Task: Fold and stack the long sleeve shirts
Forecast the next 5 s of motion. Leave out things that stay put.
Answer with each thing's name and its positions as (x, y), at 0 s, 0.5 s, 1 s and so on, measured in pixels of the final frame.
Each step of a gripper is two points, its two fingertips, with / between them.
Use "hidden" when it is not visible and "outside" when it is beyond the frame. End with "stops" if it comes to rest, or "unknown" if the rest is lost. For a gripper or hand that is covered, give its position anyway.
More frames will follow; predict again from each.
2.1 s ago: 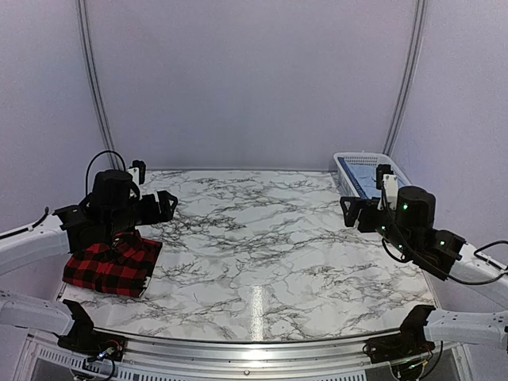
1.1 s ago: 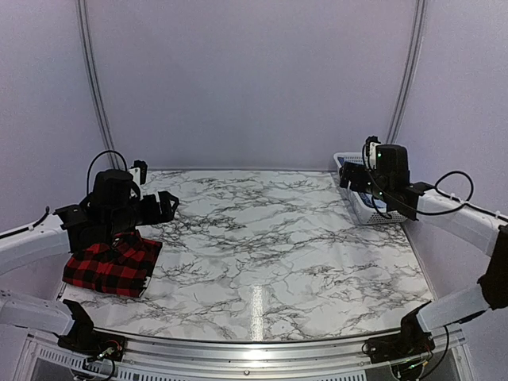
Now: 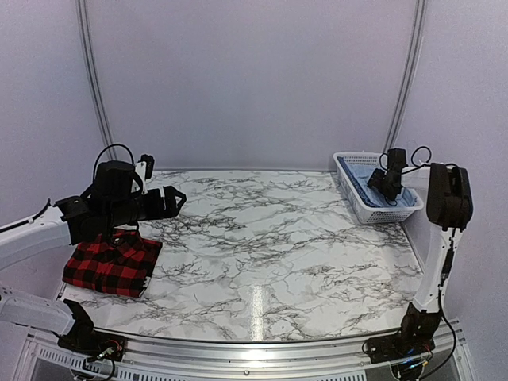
light blue long sleeve shirt: (379, 185) (380, 177) (382, 165) (363, 149) (321, 127) (346, 163) (315, 235) (305, 239) (299, 240) (300, 239) (300, 234)
robot's left gripper: (158, 201)/(185, 198) (157, 199)/(184, 195) (158, 200)/(186, 196) (162, 198)/(189, 194) (162, 197)/(190, 193) (163, 197)/(190, 193) (157, 198)/(181, 188) (165, 207)/(188, 197) (197, 239)/(216, 234) (218, 244)/(227, 242) (230, 216)/(230, 216)
robot's right gripper: (371, 182)/(385, 192) (376, 177)/(376, 177) (375, 140)/(375, 140) (359, 116)/(359, 116) (351, 64)/(351, 64) (355, 55)/(355, 55) (250, 176)/(252, 176) (232, 189)/(257, 180) (293, 217)/(314, 206) (307, 233)/(323, 225) (310, 230)/(310, 230)

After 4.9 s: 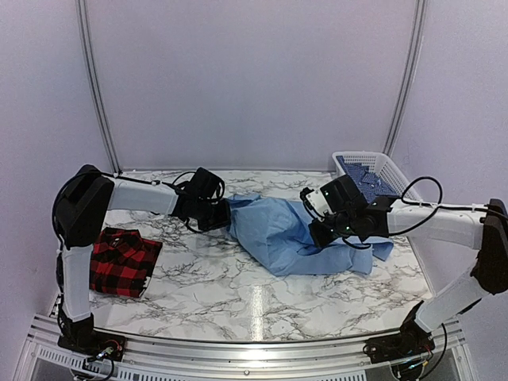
light blue long sleeve shirt: (302, 237) (302, 230) (303, 229) (302, 229) (298, 227) (289, 233) (277, 234) stops
robot's left gripper: (229, 222)/(229, 222) (247, 191)/(247, 191) (248, 188)/(248, 188) (232, 181)/(242, 176) (227, 190)/(239, 184) (192, 215)/(203, 206) (177, 231)/(189, 220) (171, 228)/(185, 216) (185, 233)/(203, 227) (187, 246)/(204, 244) (191, 243)/(191, 243)
robot's right gripper: (311, 231)/(311, 231) (294, 223)/(298, 221) (297, 234)/(313, 229) (313, 204)/(313, 204) (286, 176)/(286, 176) (209, 228)/(209, 228) (184, 251)/(201, 238) (211, 240)/(231, 225) (277, 208)/(296, 201) (281, 224)/(299, 214) (297, 211)/(297, 211)

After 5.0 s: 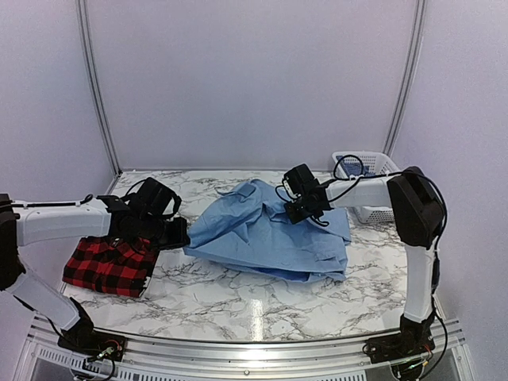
light blue long sleeve shirt: (274, 233) (264, 232) (266, 229) (268, 229) (270, 229) (270, 229) (270, 229) (267, 229) (261, 225) stops
robot's left gripper: (188, 241)/(188, 241) (171, 198)/(171, 198) (182, 178)/(191, 174) (181, 206)/(196, 196) (194, 247)/(204, 238) (204, 246)/(210, 240) (211, 242)/(211, 242) (188, 223)/(188, 223) (143, 171)/(143, 171) (144, 158)/(146, 156) (148, 172)/(162, 161)
robot's right gripper: (298, 210)/(298, 210) (321, 212)/(321, 212) (340, 214)/(340, 214) (346, 225)/(346, 225) (342, 223)/(342, 223) (342, 221)/(342, 221) (342, 221)/(342, 221) (343, 223)/(343, 223) (345, 224)/(345, 224) (333, 225)/(334, 225) (315, 230)/(330, 225)

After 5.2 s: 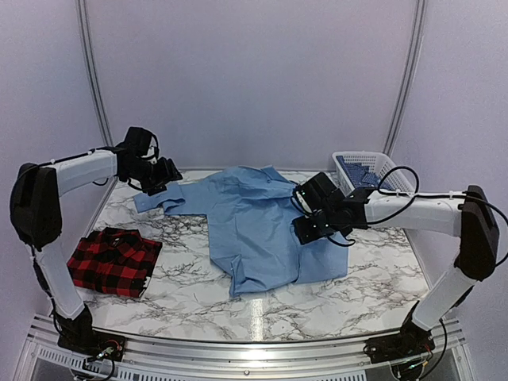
light blue long sleeve shirt: (258, 225) (258, 225) (258, 225) (258, 225) (250, 228) (239, 231) (237, 232) (237, 232) (237, 232) (237, 230) (235, 225)
robot's left gripper: (165, 187)/(180, 177) (193, 230)/(207, 222) (200, 242)/(212, 235) (206, 249)/(214, 242) (204, 246)/(204, 246) (182, 235)/(189, 232) (168, 210)/(188, 202) (198, 237)/(219, 231) (200, 250)/(220, 245) (199, 250)/(220, 244) (195, 256)/(216, 251)
robot's right gripper: (296, 232)/(312, 226) (224, 264)/(246, 253) (228, 278)/(243, 270) (232, 271)/(232, 271) (201, 270)/(201, 270) (189, 287)/(206, 271) (249, 260)/(270, 251) (297, 227)/(316, 225) (321, 251)/(337, 249) (323, 246)/(334, 246) (321, 217)/(321, 217)

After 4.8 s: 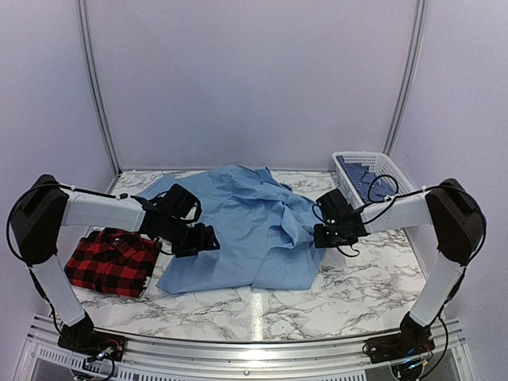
light blue long sleeve shirt: (237, 229) (234, 219) (243, 213) (243, 214) (243, 215) (244, 214) (245, 214) (245, 214) (245, 211) (248, 217) (256, 232)
robot's left gripper: (198, 252)/(219, 247) (197, 254)/(218, 249) (199, 252)/(219, 247) (192, 249)/(213, 244) (183, 244)/(204, 238) (152, 265)/(174, 260) (167, 274)/(177, 271) (178, 264)/(178, 264) (174, 242)/(174, 242) (162, 216)/(170, 217) (161, 257)/(178, 258)
robot's right gripper: (323, 239)/(323, 239) (323, 185)/(323, 185) (344, 155)/(344, 155) (332, 158)/(347, 155) (301, 198)/(321, 192) (255, 247)/(279, 238) (277, 251)/(285, 248) (258, 246)/(283, 239) (278, 243)/(278, 243) (304, 220)/(305, 220) (319, 249)/(332, 246)

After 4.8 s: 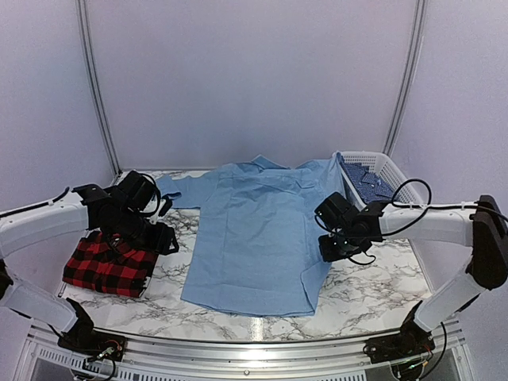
light blue long sleeve shirt: (256, 232) (256, 232) (254, 233) (251, 235) (248, 242) (246, 244) stops
robot's left gripper: (159, 246)/(177, 249) (180, 256)/(195, 254) (204, 271)/(218, 269) (191, 283)/(206, 281) (178, 288)/(195, 287) (173, 288)/(189, 288) (169, 286)/(186, 284) (172, 282)/(189, 280) stops
robot's right gripper: (326, 253)/(333, 251) (295, 258)/(311, 253) (309, 267)/(324, 264) (324, 276)/(339, 275) (315, 205)/(333, 206) (286, 162)/(298, 162) (319, 183)/(333, 183) (332, 228)/(345, 228) (330, 238)/(337, 238) (346, 199)/(346, 199) (352, 186)/(352, 186)

